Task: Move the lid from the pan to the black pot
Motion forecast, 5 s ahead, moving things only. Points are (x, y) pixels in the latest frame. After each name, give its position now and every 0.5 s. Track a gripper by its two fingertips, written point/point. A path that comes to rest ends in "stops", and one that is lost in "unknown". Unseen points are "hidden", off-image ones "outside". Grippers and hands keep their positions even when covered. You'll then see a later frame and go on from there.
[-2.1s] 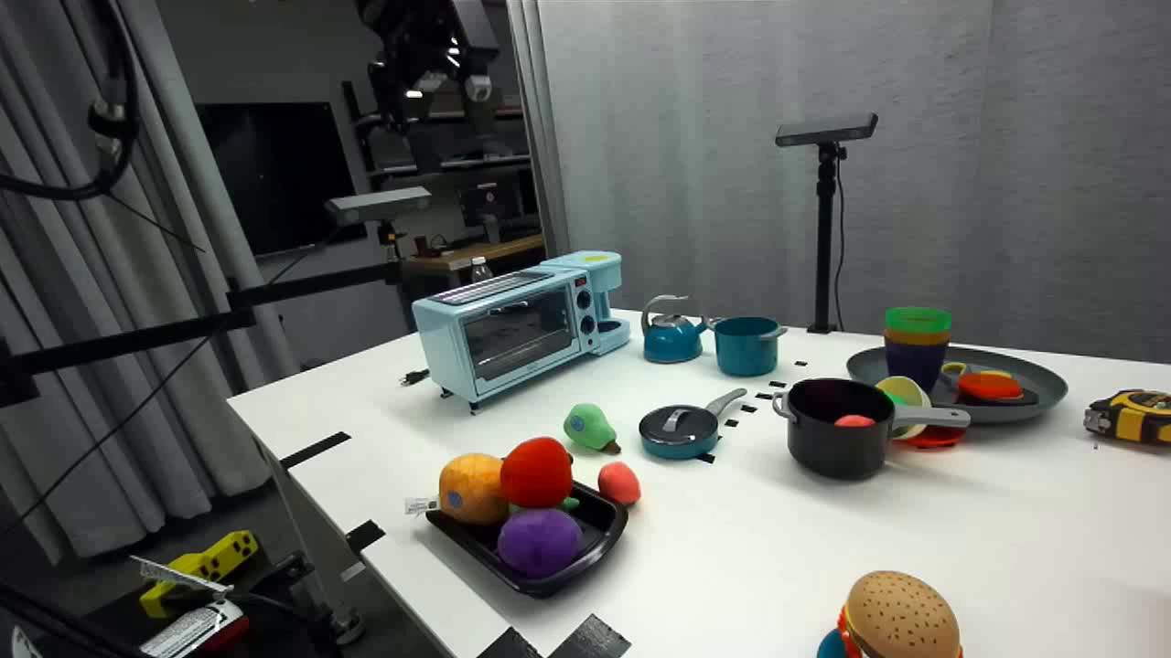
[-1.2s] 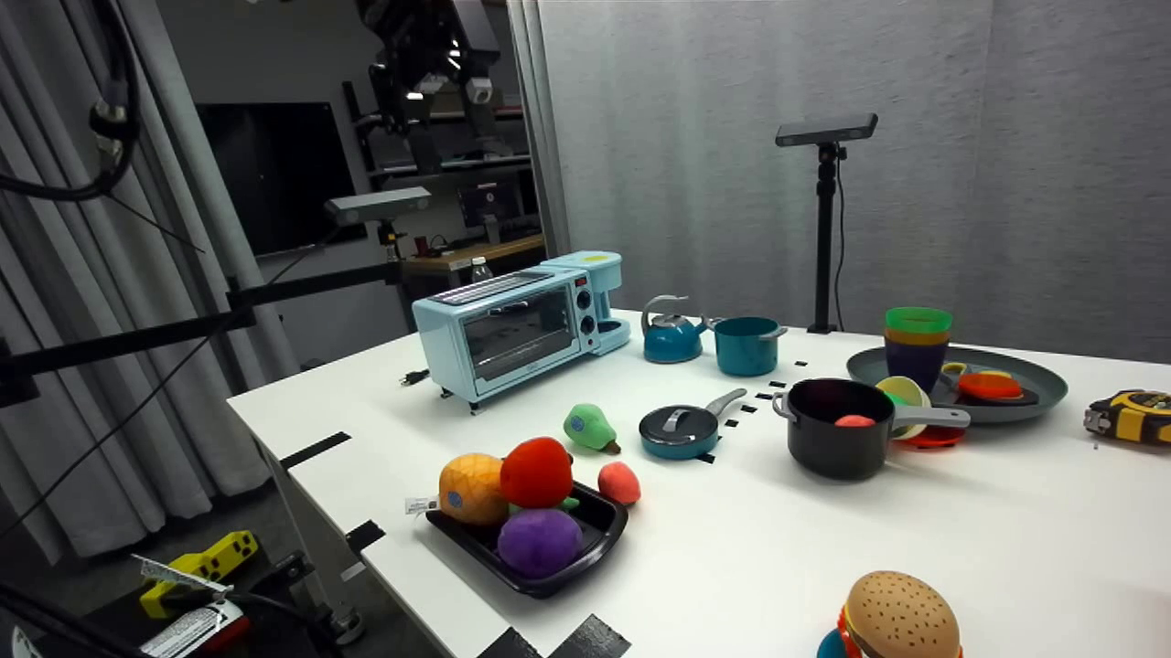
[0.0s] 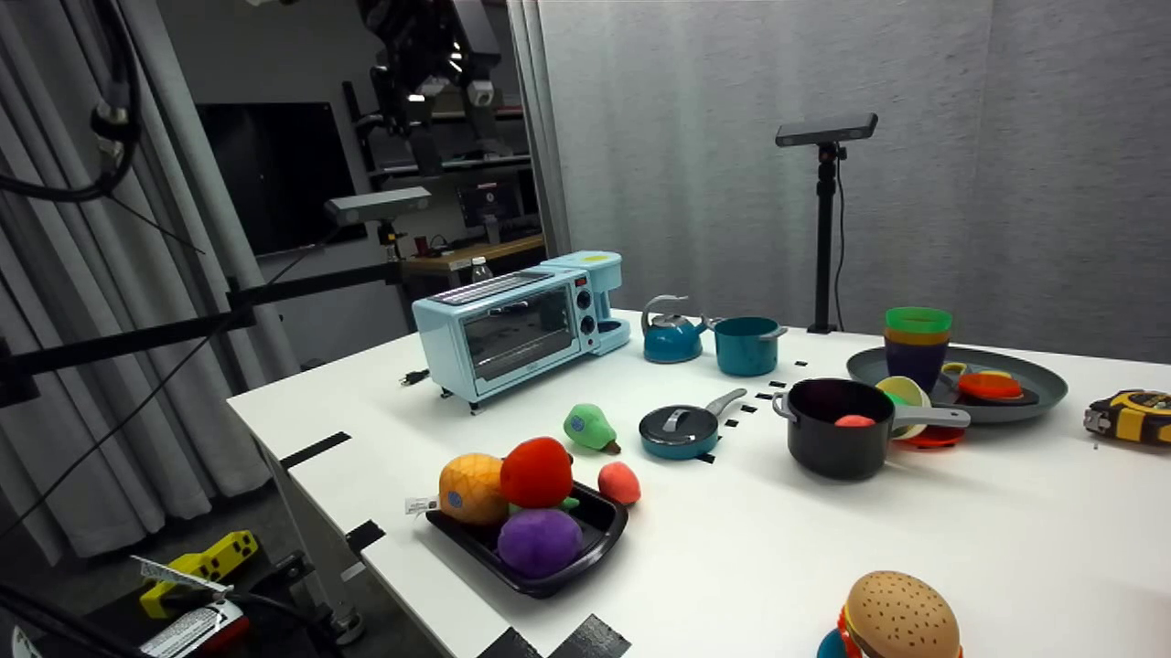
black robot gripper: (432, 174)/(489, 139) (424, 176)/(479, 154) (421, 177)/(475, 159) (421, 177)/(474, 159) (421, 178)/(474, 160) (421, 179)/(474, 161) (422, 181)/(476, 162) (427, 179)/(482, 160) (439, 172)/(494, 152) (453, 167)/(508, 144) (469, 178)/(522, 154)

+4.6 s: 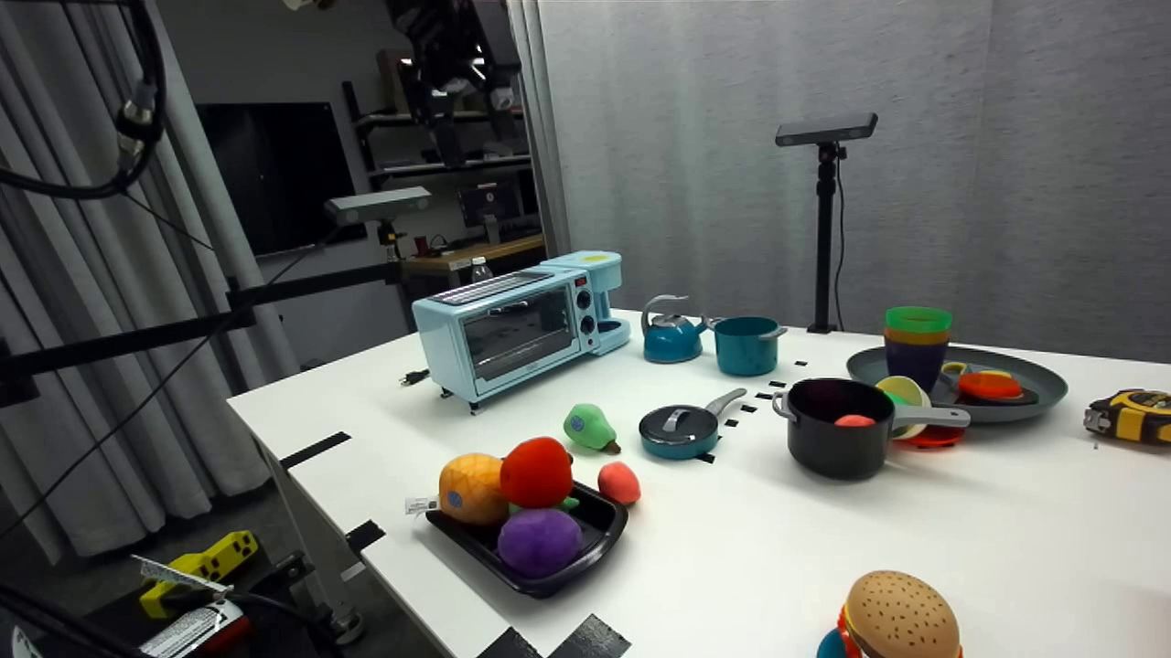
black robot gripper: (456, 166)/(510, 143) (472, 181)/(525, 156) (488, 196)/(539, 170) (503, 211)/(553, 183) (535, 244)/(583, 233) (575, 294)/(625, 296) (593, 314)/(645, 319) (601, 319)/(655, 325) (618, 340)/(675, 344) (639, 366)/(703, 373) (642, 382)/(704, 387)

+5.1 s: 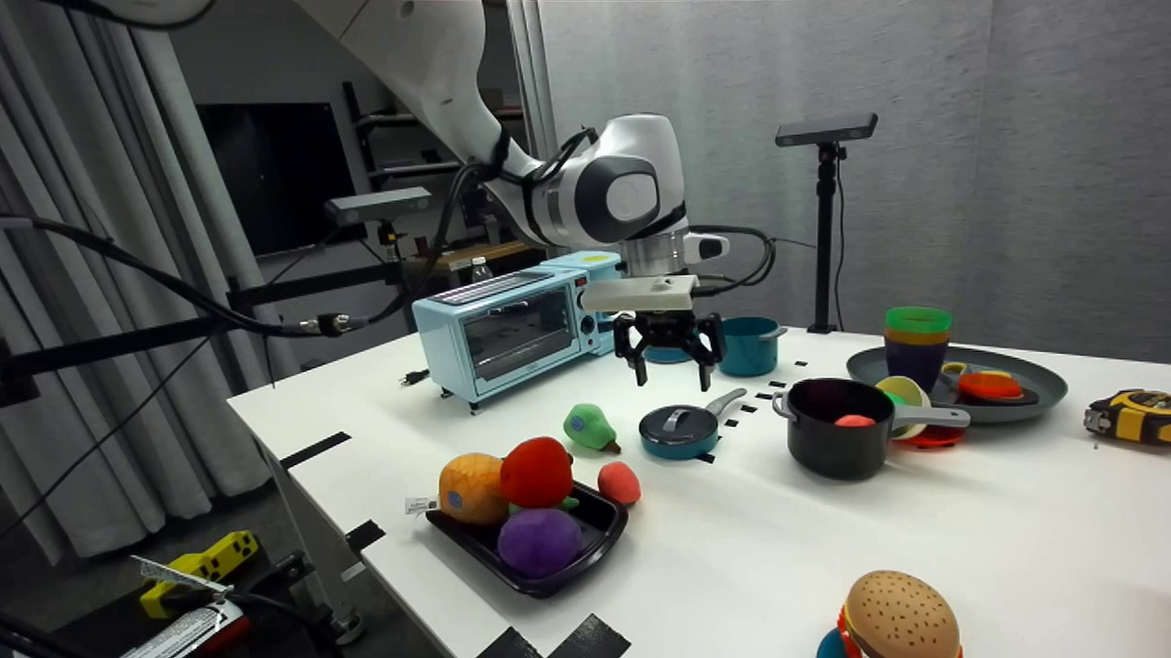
glass lid: (677, 424) (677, 424) (677, 424) (677, 424) (680, 424) (682, 424) (695, 403) (720, 378) (751, 356) (808, 363) (833, 388)
black robot gripper: (642, 384)/(704, 389) (643, 393)/(706, 399) (645, 401)/(707, 408) (647, 410)/(707, 417) (662, 418)/(697, 422) (674, 417)/(688, 419) (686, 396)/(699, 398) (712, 369)/(724, 371) (744, 347)/(757, 350) (798, 352)/(811, 356) (824, 372)/(838, 377)

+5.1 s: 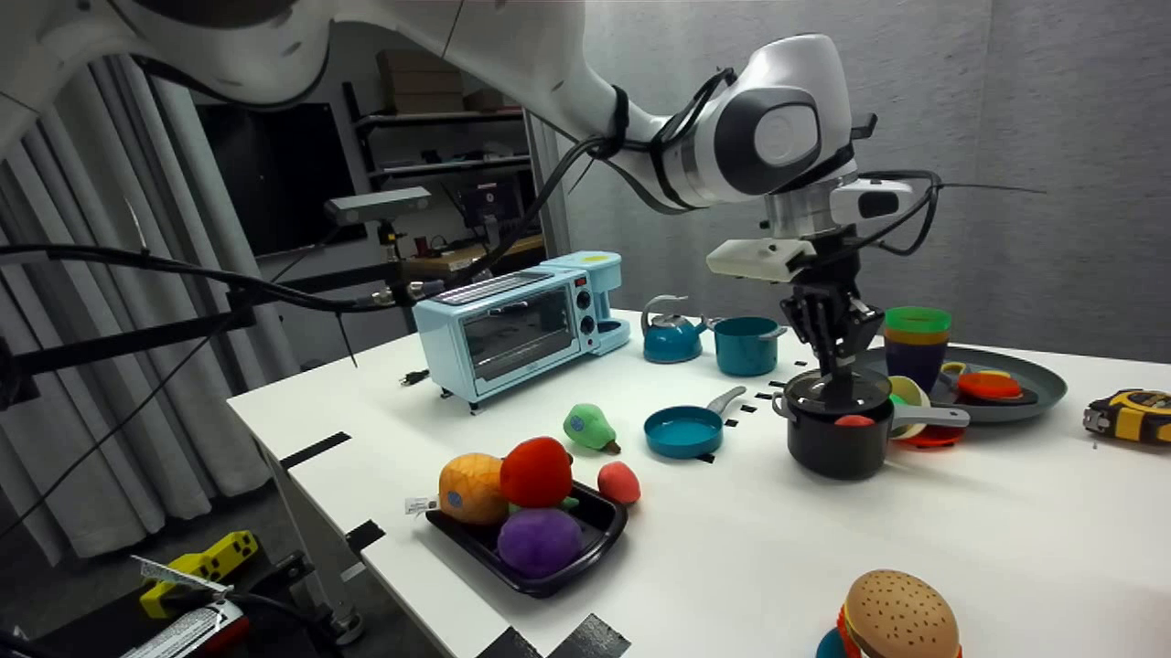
black robot gripper: (827, 375)/(842, 380) (836, 386)/(853, 393) (834, 383)/(863, 396) (815, 351)/(856, 366) (797, 319)/(849, 335) (751, 291)/(803, 301) (694, 269)/(745, 275) (652, 254)/(703, 256) (642, 248)/(696, 245) stops

